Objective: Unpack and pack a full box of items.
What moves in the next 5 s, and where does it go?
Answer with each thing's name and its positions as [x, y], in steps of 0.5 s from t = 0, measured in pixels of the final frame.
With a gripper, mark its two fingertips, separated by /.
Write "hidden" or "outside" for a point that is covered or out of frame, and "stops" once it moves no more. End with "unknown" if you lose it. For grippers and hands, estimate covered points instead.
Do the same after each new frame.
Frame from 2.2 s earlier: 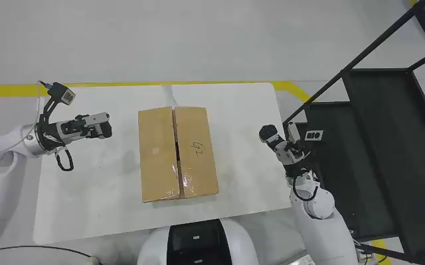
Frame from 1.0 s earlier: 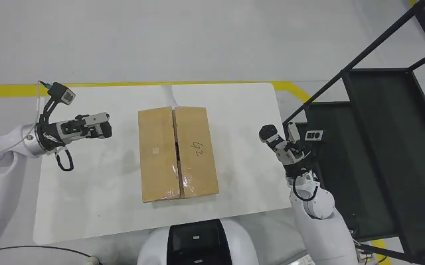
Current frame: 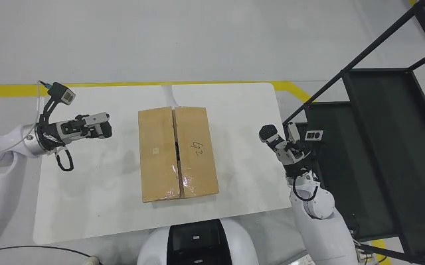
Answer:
cardboard box: [178, 153] [178, 153] [178, 153] [178, 153] [178, 153] [178, 152] [178, 148] [177, 144] [177, 140] [178, 136] [178, 133]
robot's left gripper: [115, 126]/[107, 116] [115, 126]/[107, 116] [143, 152]/[141, 150] [149, 168]/[142, 171] [160, 190]/[151, 198] [160, 224]/[161, 238] [146, 217]/[155, 226] [149, 195]/[151, 196] [142, 192]/[142, 191] [143, 173]/[143, 164] [138, 154]/[132, 141]

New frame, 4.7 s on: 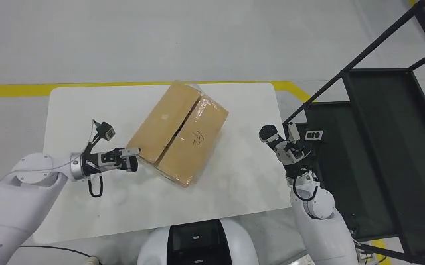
cardboard box: [178, 134] [178, 133] [179, 132] [179, 132] [179, 132] [177, 134] [168, 148] [166, 160] [173, 159] [180, 158] [185, 156]
robot's left gripper: [141, 162]/[139, 150] [134, 157]/[124, 147] [124, 149]/[102, 145] [124, 149]/[102, 145] [124, 149]/[102, 145] [124, 149]/[102, 145] [124, 149]/[102, 145] [122, 146]/[101, 140] [111, 151]/[100, 140] [137, 141]/[133, 128] [144, 131]/[136, 118]
robot's right gripper: [293, 124]/[263, 127] [293, 124]/[263, 127] [293, 124]/[263, 127] [270, 108]/[249, 116] [245, 87]/[240, 100] [230, 99]/[229, 110] [222, 133]/[222, 137] [218, 161]/[219, 161] [237, 149]/[231, 148] [256, 146]/[246, 146] [253, 159]/[244, 153]

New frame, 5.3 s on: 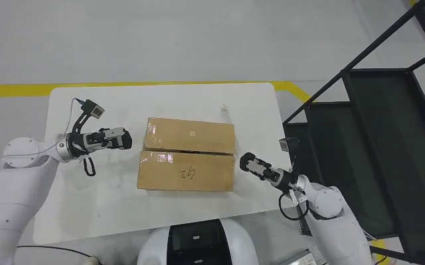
robot's left gripper: [135, 138]/[123, 130] [134, 140]/[120, 133] [134, 140]/[120, 133] [134, 140]/[120, 133] [134, 140]/[120, 133] [137, 143]/[123, 137] [135, 145]/[120, 141] [135, 145]/[120, 141] [135, 145]/[120, 141] [139, 148]/[123, 145] [149, 164]/[140, 157]
robot's right gripper: [249, 164]/[241, 158] [236, 182]/[241, 174] [221, 214]/[227, 206] [220, 190]/[225, 188] [221, 199]/[222, 190] [239, 161]/[239, 150] [228, 155]/[231, 148] [242, 161]/[233, 155] [236, 207]/[229, 191] [218, 224]/[222, 206] [216, 215]/[220, 200]

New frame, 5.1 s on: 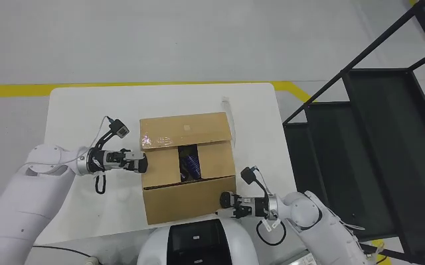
robot's left gripper: [151, 164]/[143, 155] [153, 145]/[137, 133] [157, 115]/[136, 95] [158, 103]/[150, 78] [151, 112]/[160, 91] [140, 97]/[140, 74] [141, 111]/[129, 90] [135, 131]/[118, 117] [138, 131]/[120, 116] [131, 133]/[112, 121] [124, 122]/[90, 111]
robot's right gripper: [217, 214]/[221, 199] [226, 213]/[226, 197] [229, 212]/[229, 196] [231, 208]/[232, 194] [223, 210]/[227, 197] [214, 210]/[222, 196] [215, 186]/[215, 178] [187, 170]/[197, 171] [178, 174]/[193, 175] [146, 178]/[170, 179] [112, 182]/[134, 172]

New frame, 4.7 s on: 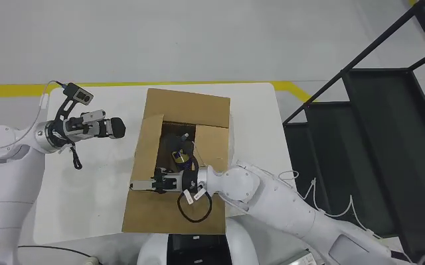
cardboard box: [181, 159] [179, 159] [179, 159] [179, 159] [179, 159] [179, 159] [179, 159] [178, 158] [177, 158] [172, 154] [170, 153]
robot's left gripper: [128, 126]/[102, 113] [123, 121]/[88, 109] [125, 127]/[110, 104] [123, 141]/[123, 117] [132, 140]/[132, 115] [144, 129]/[145, 112] [179, 146]/[194, 134] [173, 135]/[195, 126] [155, 141]/[178, 132] [140, 137]/[164, 126] [151, 134]/[170, 124]
robot's right gripper: [132, 185]/[153, 177] [96, 182]/[122, 173] [86, 189]/[115, 177] [135, 178]/[157, 167] [171, 172]/[186, 167] [196, 165]/[208, 164] [222, 164]/[231, 168] [220, 168]/[229, 170] [213, 171]/[223, 172] [210, 172]/[221, 173] [207, 173]/[218, 172]

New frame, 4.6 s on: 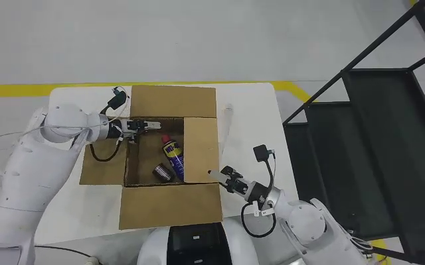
robot's left gripper: [138, 136]/[161, 125] [158, 135]/[177, 126] [182, 140]/[203, 133] [200, 133]/[214, 129] [224, 137]/[236, 132] [215, 127]/[225, 120] [177, 121]/[183, 115] [148, 121]/[140, 112] [103, 112]/[79, 102] [99, 111]/[71, 101] [99, 111]/[71, 101]
robot's right gripper: [210, 172]/[221, 173] [207, 173]/[218, 172] [214, 174]/[222, 173] [205, 185]/[213, 180] [205, 193]/[211, 184] [232, 162]/[242, 169] [219, 159]/[232, 172] [208, 153]/[227, 156] [159, 166]/[195, 151] [154, 164]/[189, 144] [156, 167]/[189, 145]

